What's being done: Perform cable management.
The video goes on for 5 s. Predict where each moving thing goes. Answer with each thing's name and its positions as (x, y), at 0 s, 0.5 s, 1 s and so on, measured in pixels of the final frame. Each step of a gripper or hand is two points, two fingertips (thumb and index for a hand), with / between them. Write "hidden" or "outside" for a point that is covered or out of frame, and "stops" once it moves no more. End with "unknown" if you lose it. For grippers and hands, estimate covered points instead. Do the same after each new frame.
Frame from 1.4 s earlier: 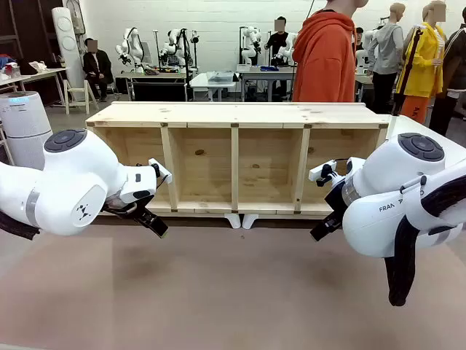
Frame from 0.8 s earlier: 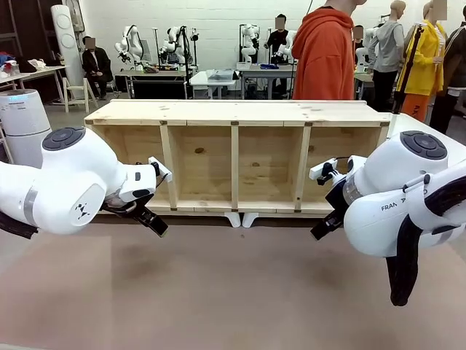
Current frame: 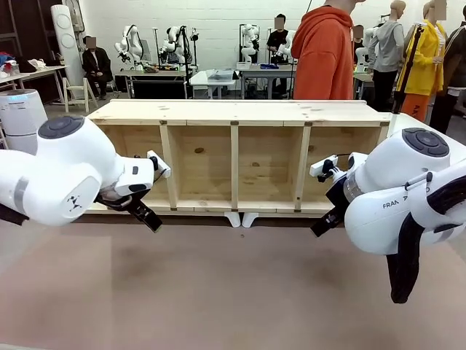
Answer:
hand on the left: outside outside outside outside outside outside outside outside outside (398, 166)/(408, 170) (316, 137)/(323, 142)
robot's left gripper: (158, 230)/(137, 213) (154, 209)/(131, 189) (142, 187)/(113, 169) (110, 158)/(75, 142) (97, 156)/(60, 139) stops
robot's right gripper: (338, 220)/(314, 235) (351, 195)/(325, 210) (382, 167)/(351, 182) (404, 151)/(369, 166) (414, 145)/(377, 160) stops

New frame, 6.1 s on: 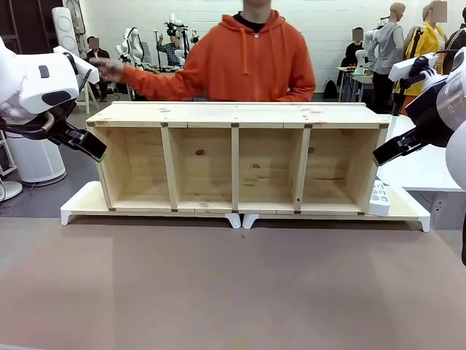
black power cord with plug: hidden hidden hidden hidden hidden hidden hidden (198, 222) (199, 230) (194, 240) (192, 245)

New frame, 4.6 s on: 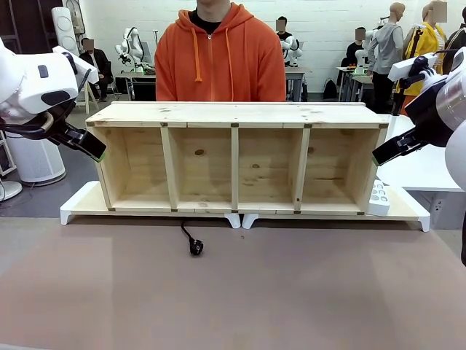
black power cord with plug: (193, 242) (192, 246) (195, 256) (197, 259) (198, 261) (199, 262) (199, 262) (199, 262) (198, 263) (196, 264) (194, 265)
robot's right gripper: (414, 145)/(377, 160) (414, 145)/(377, 160) (414, 145)/(377, 160) (414, 145)/(377, 160) (402, 145)/(366, 160) (339, 137)/(309, 155) (289, 144)/(261, 162) (257, 167)/(230, 183) (239, 190)/(212, 206) (215, 198)/(186, 214) (219, 209)/(188, 223)

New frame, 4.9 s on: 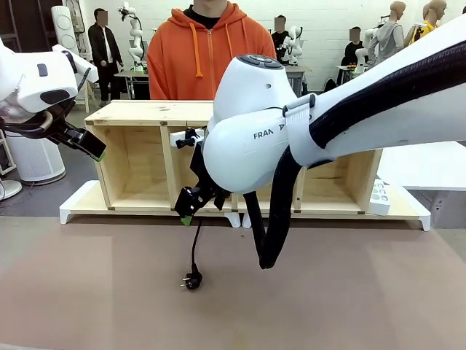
robot's right gripper: (217, 208)/(186, 222) (221, 211)/(189, 225) (221, 210)/(190, 225) (200, 224)/(168, 235) (196, 241)/(161, 247) (210, 254)/(174, 261) (202, 264)/(167, 271) (211, 265)/(177, 271) (212, 269)/(178, 274) (209, 273)/(183, 277) (204, 273)/(187, 276)

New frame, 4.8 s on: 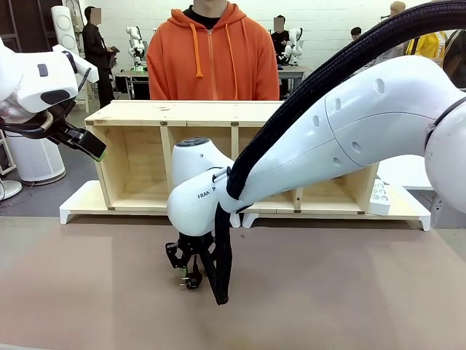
black power cord with plug: (194, 265) (194, 265) (195, 266) (195, 266) (195, 266) (197, 268) (213, 268) (229, 265) (238, 262) (245, 261) (251, 260)
robot's right gripper: (205, 274)/(187, 277) (202, 273)/(187, 275) (197, 275)/(193, 276) (198, 275)/(192, 276) (198, 275)/(192, 276) (200, 277)/(194, 278) (218, 280)/(211, 281) (240, 282)/(233, 283) (252, 284)/(245, 284) (269, 287)/(261, 286) (269, 286)/(261, 286)

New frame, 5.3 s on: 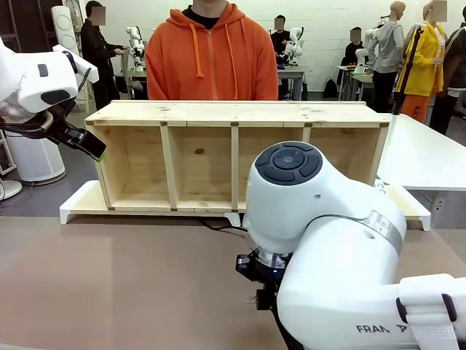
black power cord with plug: (254, 260) (261, 243) (274, 232) (300, 229) (328, 225) (344, 211) (349, 213) (347, 214) (349, 214) (358, 208) (360, 192)
robot's right gripper: (274, 287)/(267, 286) (298, 265)/(291, 263) (330, 243)/(323, 240) (377, 240)/(369, 236) (414, 231)/(405, 228) (442, 213)/(432, 211) (456, 216)/(447, 215) (454, 217)/(444, 216) (456, 218)/(447, 216) outside/(463, 205) (461, 177)/(453, 177)

